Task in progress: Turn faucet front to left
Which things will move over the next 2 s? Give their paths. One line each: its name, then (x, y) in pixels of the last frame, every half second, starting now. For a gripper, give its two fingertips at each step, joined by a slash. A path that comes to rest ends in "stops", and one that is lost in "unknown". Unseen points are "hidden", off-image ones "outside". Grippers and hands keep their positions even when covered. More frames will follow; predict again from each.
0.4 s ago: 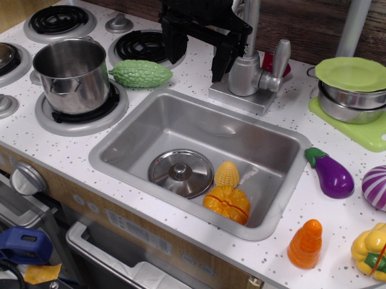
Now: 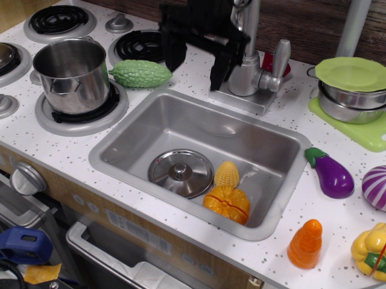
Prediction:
black robot gripper: (173, 71)/(214, 90) (177, 62)/(217, 81) (175, 47)/(207, 62) (173, 31)/(196, 43) (172, 22)/(190, 31)

